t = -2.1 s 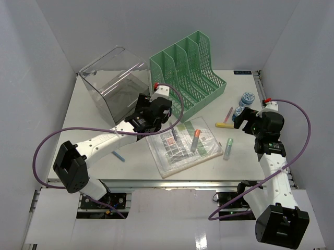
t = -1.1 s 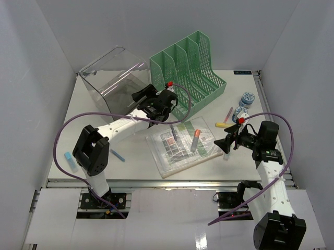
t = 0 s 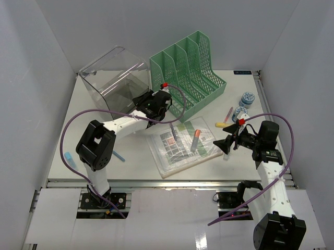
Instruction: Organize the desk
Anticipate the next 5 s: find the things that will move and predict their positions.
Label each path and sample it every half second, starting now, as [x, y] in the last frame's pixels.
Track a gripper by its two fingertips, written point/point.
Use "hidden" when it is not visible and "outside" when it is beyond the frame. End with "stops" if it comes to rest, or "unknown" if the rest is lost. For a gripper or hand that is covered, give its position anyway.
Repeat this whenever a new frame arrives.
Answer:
green file rack: [187, 76] [187, 76] [187, 76] [187, 76] [187, 76] [187, 76] [187, 76] [187, 76] [187, 76] [189, 76] [194, 77]
robot's left gripper: [133, 99]/[135, 101] [132, 99]/[132, 99] [138, 100]/[138, 100] [145, 97]/[145, 97] [141, 100]/[145, 102] [130, 99]/[145, 100] [124, 118]/[138, 117] [125, 122]/[137, 120] [125, 124]/[137, 121] [126, 129]/[138, 126] [122, 128]/[135, 124]
robot's right gripper: [213, 141]/[222, 129] [213, 141]/[222, 129] [202, 141]/[208, 129] [177, 115]/[186, 110] [166, 105]/[169, 103] [143, 106]/[147, 105] [136, 108]/[142, 110] [135, 104]/[140, 106] [136, 102]/[137, 103] [138, 103]/[138, 103] [145, 99]/[145, 99]

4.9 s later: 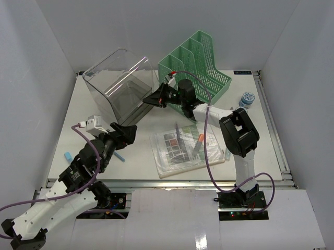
robot's left gripper: [122, 130]/[136, 125] [123, 125]/[137, 120] [123, 122]/[137, 115] [122, 115]/[136, 108] [129, 111]/[139, 107] [132, 110]/[135, 109] [132, 106]/[134, 106] [128, 99]/[130, 98] [126, 97]/[127, 96] stops
robot's right gripper: [144, 100]/[144, 100] [145, 99]/[146, 99] [145, 99]/[146, 99] [146, 99]/[146, 99] [146, 99]/[146, 99] [147, 98]/[148, 100] [151, 105]/[155, 110] [175, 112]/[180, 105] [198, 137]/[207, 125] [207, 158]/[198, 143] [213, 132]/[210, 116]

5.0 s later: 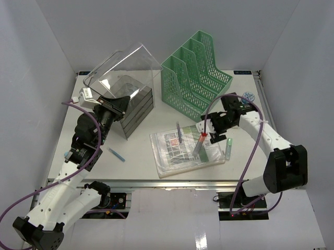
blue jar with patterned lid: hidden [239, 116] [238, 116] [239, 115] [228, 104] [172, 117] hidden hidden [131, 97] stops
robot's left gripper: [127, 97]/[128, 96] [127, 97]/[128, 96] [127, 97]/[128, 96] [127, 97]/[128, 96] [127, 97]/[128, 96] [129, 93]/[130, 93] [127, 89]/[127, 88] [124, 84]/[124, 83] stops
robot's right gripper: [210, 139]/[205, 124] [235, 120]/[250, 113] [232, 113]/[248, 113] [235, 112]/[247, 113] [231, 106]/[242, 105] [171, 122]/[171, 108] [148, 122]/[143, 108] [139, 106]/[136, 93] [133, 105]/[130, 93] [143, 103]/[140, 86] [215, 109]/[225, 93]

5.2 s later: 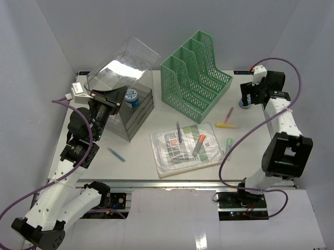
clear lidded drawer organizer: [124, 90] [124, 91] [124, 91] [124, 91] [123, 91] [123, 92] [123, 91] [123, 91] [123, 91] [121, 93] [120, 96]
blue jar with patterned lid: [247, 100] [247, 100] [246, 100] [244, 101] hidden hidden hidden [123, 109] [122, 111] stops
robot's left gripper: [125, 87]/[126, 86] [124, 90]/[125, 89] [125, 91]/[125, 90] [126, 91]/[126, 91] [125, 94]/[125, 93] [124, 92]/[125, 92] [123, 90]/[123, 89] [122, 87]/[123, 86] [122, 87]/[122, 86] [122, 90]/[123, 89] [128, 113]/[133, 106]
robot's right gripper: [242, 100]/[258, 96] [243, 95]/[259, 98] [238, 95]/[253, 98] [239, 97]/[251, 99] [230, 98]/[242, 96] [164, 112]/[166, 97] [132, 122]/[129, 108] [124, 116]/[122, 102] [123, 119]/[120, 102] [146, 136]/[138, 118] [183, 142]/[181, 124]

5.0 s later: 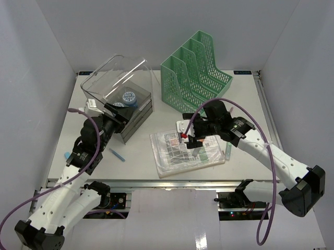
clear lidded drawer organizer: [120, 96] [120, 96] [124, 94] [126, 93] [126, 93] [126, 93] [124, 93] [120, 94] stops
blue jar with patterned lid: [130, 101] [131, 100] [134, 97] [136, 95] [136, 95] [135, 95] [134, 96] [129, 98] stops
blue jar with patterned lid: [119, 111] [120, 111] [125, 109] [129, 108] [129, 108] [128, 108] [125, 108] [118, 109] stops
robot's left gripper: [128, 115]/[134, 107] [128, 146]/[138, 133] [138, 146]/[146, 141] [145, 144]/[158, 142] [165, 135]/[175, 140] [146, 123]/[154, 127] [135, 120]/[143, 122] [132, 120]/[139, 121] [140, 118]/[144, 120] [137, 111]/[142, 113] [138, 111]/[141, 113]
robot's right gripper: [184, 142]/[181, 124] [186, 137]/[188, 120] [191, 132]/[194, 116] [194, 136]/[196, 121] [198, 134]/[201, 118] [200, 133]/[203, 118] stops

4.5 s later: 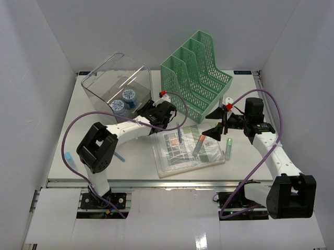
robot's left gripper: [137, 111]/[142, 113] [138, 111]/[141, 113] [137, 111]/[138, 111] [144, 115]/[144, 115] [151, 126]/[152, 127] [138, 137]/[150, 135] [133, 126]/[150, 128] [133, 120]/[146, 124] [142, 123]/[151, 126] [141, 122]/[156, 126] [136, 133]/[150, 134]
robot's right gripper: [202, 132]/[205, 117] [202, 132]/[206, 117] [203, 132]/[206, 117] [203, 132]/[207, 117] [203, 131]/[207, 117] [204, 131]/[207, 116] [204, 131]/[207, 116] [203, 131]/[207, 117] [203, 131]/[207, 117] [204, 130]/[208, 117] [202, 134]/[212, 125]

